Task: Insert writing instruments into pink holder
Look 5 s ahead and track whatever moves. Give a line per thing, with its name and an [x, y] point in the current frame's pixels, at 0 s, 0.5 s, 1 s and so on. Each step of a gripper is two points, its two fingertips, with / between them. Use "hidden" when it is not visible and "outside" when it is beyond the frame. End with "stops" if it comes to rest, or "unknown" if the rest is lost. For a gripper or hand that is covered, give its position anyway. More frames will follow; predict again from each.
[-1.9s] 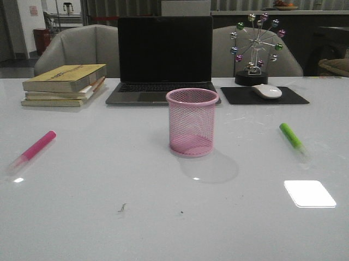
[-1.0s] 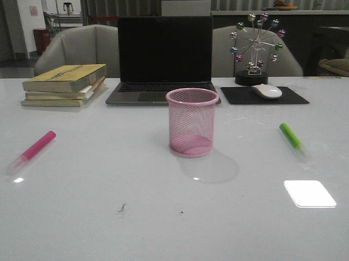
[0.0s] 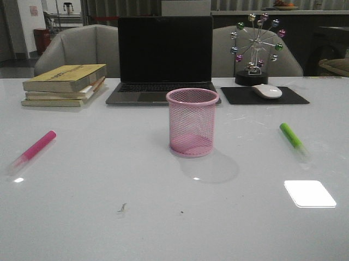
robot's right gripper: outside outside outside outside outside [344, 61]/outside [295, 84]/[318, 85] [280, 116]/[301, 116] [278, 134]/[298, 134] [276, 137]/[296, 137] [278, 134]/[292, 134]

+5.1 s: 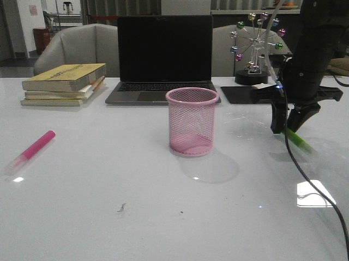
green highlighter pen: [299, 142] [264, 58] [216, 54] [187, 86] [192, 112] stops
robot's left gripper: outside outside outside outside outside outside outside outside outside/[15, 48] [25, 100]/[45, 100] [30, 134]/[49, 134]
robot's right gripper: [275, 131]/[288, 131] [244, 45]/[257, 45] [184, 10]/[198, 11] [173, 59]/[186, 59] [179, 51]/[197, 50] outside outside outside outside outside outside

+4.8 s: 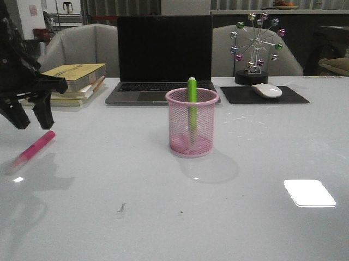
pink highlighter pen: [32, 151] [31, 152] [30, 152] [29, 153] [56, 119] [104, 61] [141, 67] [178, 74] [214, 81] [207, 100] [199, 116]
robot's left gripper: [28, 127]/[48, 127] [32, 138]/[51, 138] [35, 143]/[54, 143] [38, 148]/[49, 148] [57, 131]/[67, 131] [114, 50]/[122, 50] [185, 8]/[194, 6] [224, 48]/[234, 48] [228, 58]/[239, 58] [224, 59]/[240, 59] [215, 26]/[239, 28]

